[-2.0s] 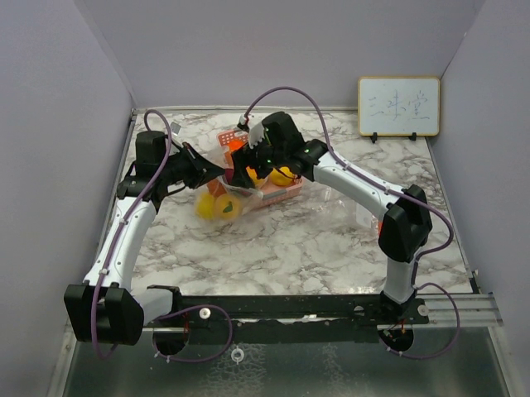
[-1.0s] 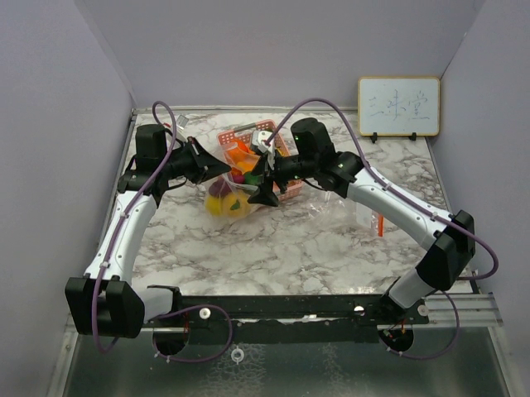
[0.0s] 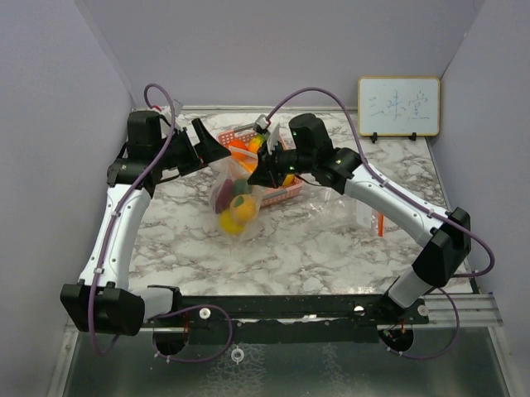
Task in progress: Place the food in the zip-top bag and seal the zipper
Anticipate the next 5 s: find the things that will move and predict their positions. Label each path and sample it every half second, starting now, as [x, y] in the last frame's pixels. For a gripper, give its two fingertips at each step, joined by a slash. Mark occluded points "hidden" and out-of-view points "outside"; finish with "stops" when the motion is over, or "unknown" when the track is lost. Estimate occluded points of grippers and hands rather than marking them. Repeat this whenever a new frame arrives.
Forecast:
clear bag with white zipper: [237, 197] [221, 190] [218, 182] [219, 177] [224, 173] [223, 172] [219, 174] [223, 196] [241, 223] stops
purple sweet potato: [224, 195] [210, 184] [210, 177] hidden hidden hidden [222, 165] [229, 191] [249, 223] stops
yellow lemon: [231, 221] [207, 214] [200, 205] hidden hidden hidden [204, 199] [196, 218] [215, 232] stops
yellow-orange fruit with leaf: [243, 208] [222, 200] [215, 193] [214, 190] [218, 190] [222, 188] [216, 182] [214, 202] [234, 223] stops
green avocado: [241, 189] [228, 189] [223, 181] hidden hidden hidden [230, 185] [233, 213] [246, 241] stops
robot's left gripper: [209, 162]/[230, 152] [187, 149]/[209, 152] [184, 158]/[204, 162] [210, 155]/[230, 166] [218, 158]/[236, 167] [224, 160]/[225, 161] [214, 153]/[215, 154] [222, 174]/[223, 175] [246, 205]/[246, 205] [250, 202]/[251, 203] [250, 202]/[251, 203]
robot's right gripper: [248, 181]/[249, 180] [227, 164]/[228, 163] [217, 155]/[218, 155] [216, 148]/[217, 149] [217, 149]/[218, 149] [220, 150]/[221, 150] [255, 131]/[260, 132] [266, 145]/[267, 132] [253, 187]/[250, 170] [256, 196]/[254, 180] [248, 193]/[247, 183]

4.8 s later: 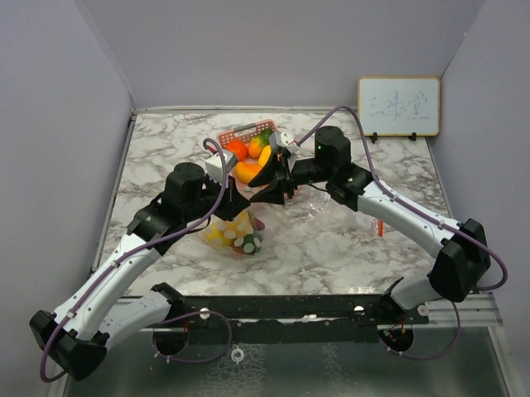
clear bag with white zipper: [243, 223] [243, 223] [243, 223] [244, 222] [245, 219] [246, 216] [245, 213] [233, 205] [214, 197] [203, 198] [213, 224]
purple sweet potato: [252, 223] [251, 223] [251, 223] [251, 223] [252, 218] [252, 212] [250, 208] [238, 201] [215, 190] [201, 189] [209, 215]
yellow lemon: [216, 233] [216, 233] [216, 233] [215, 233] [218, 232] [220, 231] [219, 229] [206, 222] [190, 219] [180, 223] [186, 241]
yellow-orange fruit with leaf: [236, 225] [236, 225] [235, 225] [235, 225] [236, 222] [237, 219] [235, 215] [220, 207] [204, 201] [197, 206] [211, 236]
green avocado: [249, 242] [249, 242] [248, 242] [248, 242] [250, 237] [253, 233] [252, 229] [239, 221] [223, 209] [213, 203] [212, 213]
small dark-orange fruit: [236, 240] [236, 240] [235, 240] [235, 240] hidden hidden hidden hidden hidden hidden [188, 219]
robot's left gripper: [250, 202]/[251, 203] [250, 202]/[251, 203] [250, 203]/[250, 203] [240, 196]/[251, 203] [242, 190]/[252, 198] [251, 192]/[252, 193] [238, 192]/[238, 192] [213, 180]/[214, 181] [206, 180]/[207, 181] [182, 160]/[182, 160] [146, 161]/[183, 156]
robot's right gripper: [250, 198]/[249, 185] [247, 192]/[247, 185] [243, 191]/[243, 189] [244, 188]/[243, 186] [244, 187]/[244, 185] [244, 187]/[244, 185] [253, 186]/[253, 184] [272, 197]/[273, 195] [278, 186]/[280, 184] [300, 157]/[331, 150] [360, 172]/[389, 182]

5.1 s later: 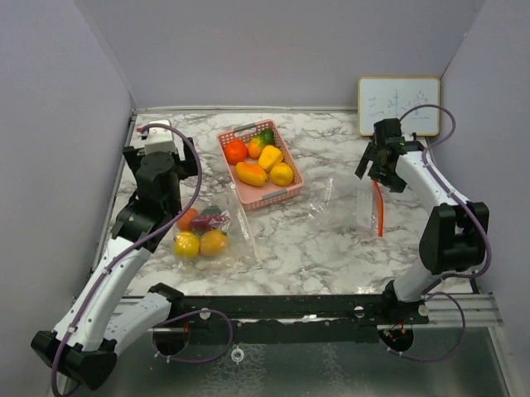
clear bag with orange zipper: [346, 204] [338, 208] [340, 191] [330, 168] [317, 167] [322, 177] [302, 170] [291, 164] [294, 163] [296, 161] [298, 156]
robot's left gripper: [149, 155]/[187, 150] [193, 135]/[226, 141] [226, 131]/[246, 137] [287, 134]/[301, 136] [304, 136]/[318, 138] [309, 140]/[318, 141] [304, 141]/[305, 141] [294, 128]/[295, 128] [293, 128]/[294, 128] [293, 128]/[294, 128] [288, 126]/[289, 126]
robot's right gripper: [363, 178]/[391, 190] [355, 201]/[380, 216] [359, 177]/[360, 178] [327, 151]/[328, 152] [313, 155]/[314, 156] [307, 157]/[308, 157] [311, 126]/[326, 124] [296, 145]/[313, 143] [295, 145]/[312, 143] [294, 142]/[312, 141] [320, 146]/[322, 146]

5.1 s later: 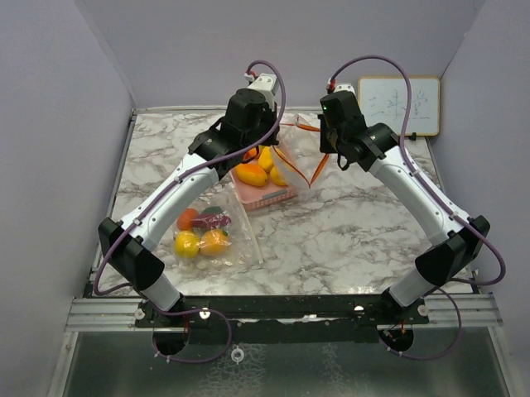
clear bag with orange zipper: [298, 155] [301, 148] [305, 141] [245, 126] [206, 147] [199, 162] [192, 159] [191, 160] [192, 161] [204, 165] [212, 162]
oblong yellow-orange mango: [251, 174] [251, 174] [251, 174] [251, 174] [251, 174] [251, 174] [251, 174] [250, 175] [254, 175] [249, 142] [240, 144]
robot's left gripper: [275, 126]/[276, 127] [284, 132]/[295, 133] [292, 143]/[292, 143] [224, 111]/[224, 111] [188, 149]/[189, 149] [181, 165]/[182, 165] [176, 156]/[177, 156] [178, 158]/[179, 158] [180, 158]/[180, 158] [200, 162]/[201, 162] [221, 160]/[221, 159]
robot's right gripper: [328, 140]/[329, 140] [317, 129]/[318, 129] [312, 125]/[314, 125] [288, 109]/[289, 109] [225, 148]/[239, 144] [245, 137]/[266, 126] [243, 175]/[257, 162] [241, 180]/[255, 166] [248, 180]/[259, 171] [243, 143]/[256, 135] [232, 150]/[242, 145]

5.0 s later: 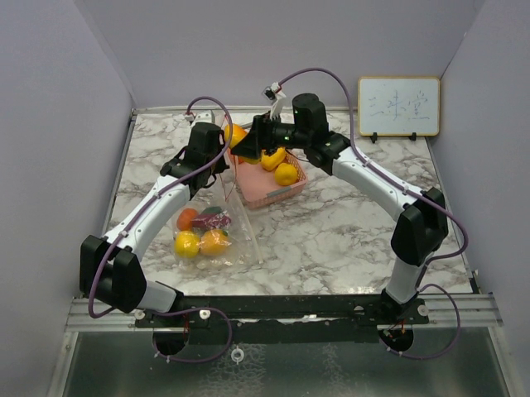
oblong yellow-orange mango: [240, 143] [238, 151] [229, 162] [216, 174] [210, 179] [210, 179] [209, 179] stops
yellow pear: [286, 175] [286, 175] [286, 175] [286, 175] [286, 175] [286, 175] [287, 177] hidden [227, 136] [228, 137] [233, 141]
robot's left gripper: [219, 160]/[220, 160] [221, 153]/[222, 152] [229, 147]/[229, 147] [228, 157]/[228, 156] [224, 159]/[224, 159] [223, 159]/[224, 159] [222, 159]/[223, 159] [221, 159]/[221, 159] [222, 163]/[222, 162] [220, 159]/[220, 159] [214, 160]/[214, 160]
robot's right gripper: [233, 151]/[243, 146] [229, 157]/[240, 156] [226, 146]/[240, 145] [226, 147]/[251, 144] [251, 142]/[278, 136] [272, 171]/[296, 163] [279, 185]/[298, 178] [253, 143]/[271, 136] [218, 154]/[225, 153] [217, 151]/[231, 148] [224, 157]/[234, 150]

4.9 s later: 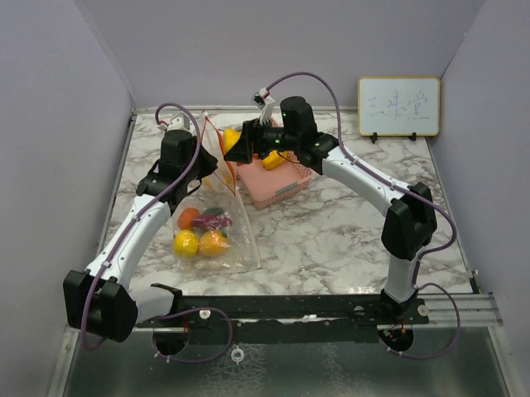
oblong yellow-orange mango: [204, 179] [217, 177] [204, 182] [206, 183] [208, 183] stops
yellow pear: [234, 141] [225, 146] [219, 151] hidden hidden hidden hidden hidden hidden hidden hidden
yellow bell pepper: [274, 157] [274, 157] [274, 157] [274, 157] [274, 157] [274, 157] [273, 156] [274, 161] [275, 171] [276, 175] [276, 175]
robot's left gripper: [215, 159]/[215, 159] [212, 163]/[213, 163] [216, 162]/[217, 162] [215, 161]/[216, 161] [216, 160]/[217, 160] [215, 159]/[216, 159] [217, 159]/[218, 159] [218, 160]/[219, 160] [218, 158]/[219, 157] [219, 158]/[220, 158] [226, 161]/[226, 161]
robot's right gripper: [225, 158]/[237, 152] [219, 163]/[226, 160] [212, 162]/[219, 165] [217, 156]/[233, 157] [215, 154]/[238, 154] [239, 125]/[267, 126] [262, 148]/[288, 152] [261, 151]/[286, 154] [266, 159]/[283, 160] [264, 140]/[288, 140] [266, 162]/[293, 167]

